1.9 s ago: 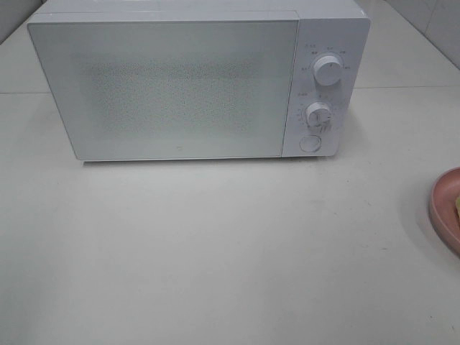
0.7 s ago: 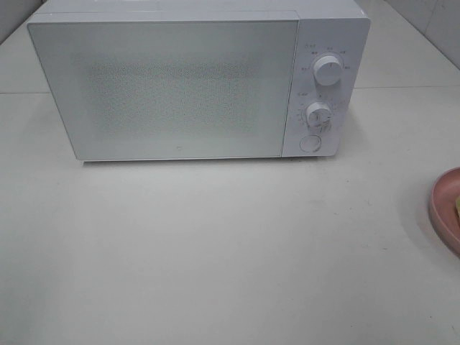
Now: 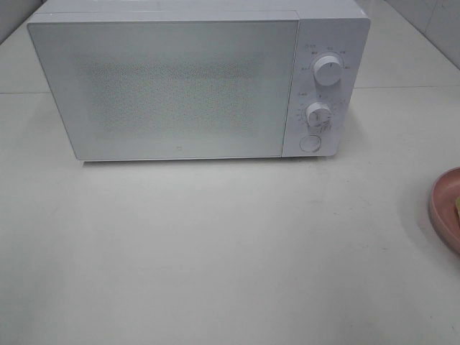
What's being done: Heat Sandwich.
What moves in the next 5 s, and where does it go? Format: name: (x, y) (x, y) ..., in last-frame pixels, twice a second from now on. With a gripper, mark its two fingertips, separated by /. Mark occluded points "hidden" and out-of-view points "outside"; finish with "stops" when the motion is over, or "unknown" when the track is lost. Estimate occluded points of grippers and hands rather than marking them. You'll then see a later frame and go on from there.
black robot gripper: outside outside outside outside (352, 120)/(358, 119) (333, 154)/(339, 152) (330, 158)/(335, 156) (345, 144)/(348, 141) (351, 154)/(352, 149) (351, 171)/(352, 166) (328, 175)/(328, 170)

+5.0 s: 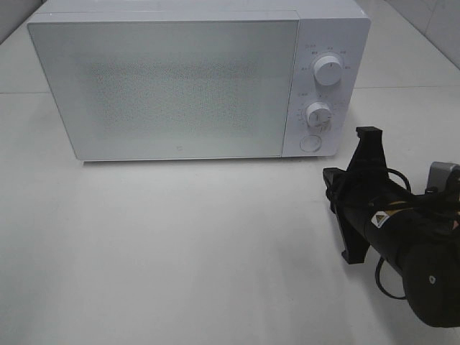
white microwave door: (172, 91) (172, 91) (172, 91) (172, 93) (169, 102) (166, 112) (153, 127) (126, 149) (104, 167) stops
black robot gripper: (326, 175)/(326, 170) (323, 165)/(323, 160) (316, 153)/(316, 148) (312, 148)/(312, 144) (310, 147)/(310, 143) (308, 145)/(308, 141) (308, 145)/(308, 141) (310, 146)/(310, 142) (312, 149)/(312, 145) (321, 162)/(320, 158) (333, 181)/(332, 176)

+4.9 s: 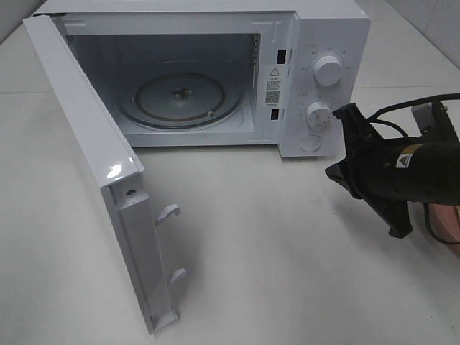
black robot gripper: (329, 175)/(327, 170) (348, 208)/(350, 201) (385, 218)/(394, 206) (418, 221)/(436, 203) (416, 216)/(449, 197) (412, 231)/(448, 205) (414, 239)/(447, 213) (426, 239)/(448, 220) (436, 239)/(450, 226) (441, 240)/(451, 227) (445, 239)/(453, 227)

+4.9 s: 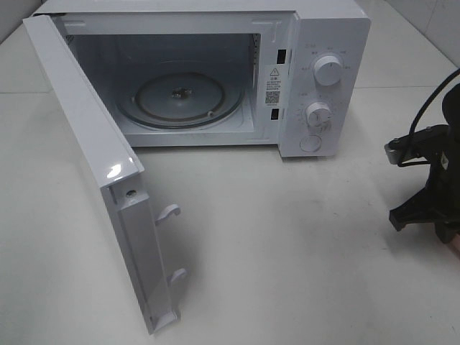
pink plate with sandwich: (459, 210) hidden hidden (459, 188) (451, 194) (415, 199) (369, 188) (323, 177) (291, 172) (267, 169) (256, 166)
black robot gripper: (444, 241)/(453, 229) (447, 233)/(455, 221) (450, 224)/(457, 213) (439, 227)/(447, 215) (420, 233)/(425, 218) (398, 236)/(402, 220) (374, 230)/(377, 214) (350, 224)/(351, 208) (331, 217)/(333, 201) (317, 208)/(320, 193) (312, 199)/(316, 184)

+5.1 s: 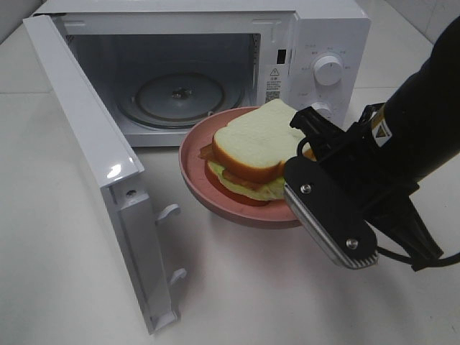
pink plate with sandwich: (254, 165) (262, 162) (259, 163) (229, 152) (207, 135) (192, 120) (187, 115) (178, 106) (176, 98) (177, 95) (179, 94)
black robot gripper: (310, 197)/(315, 183) (322, 188)/(326, 174) (318, 193)/(322, 178) (279, 177)/(283, 164) (248, 159)/(252, 146) (226, 142)/(229, 130) (216, 136)/(218, 125) (201, 127)/(204, 116) (193, 119)/(195, 109) (189, 116)/(191, 106) (187, 116)/(188, 106)

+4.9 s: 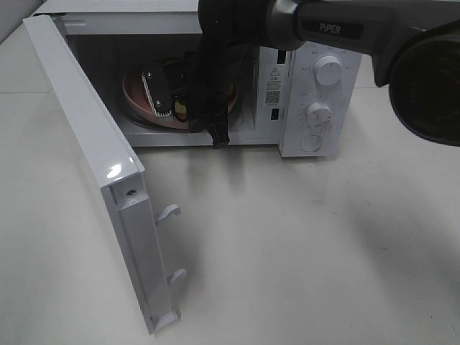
black robot gripper: (187, 115)/(188, 106) (187, 119)/(188, 109) (191, 122)/(191, 105) (198, 125)/(197, 103) (218, 137)/(216, 110) (248, 160)/(247, 126) (281, 192)/(286, 150) (321, 221)/(337, 160) (369, 249)/(399, 185) outside outside

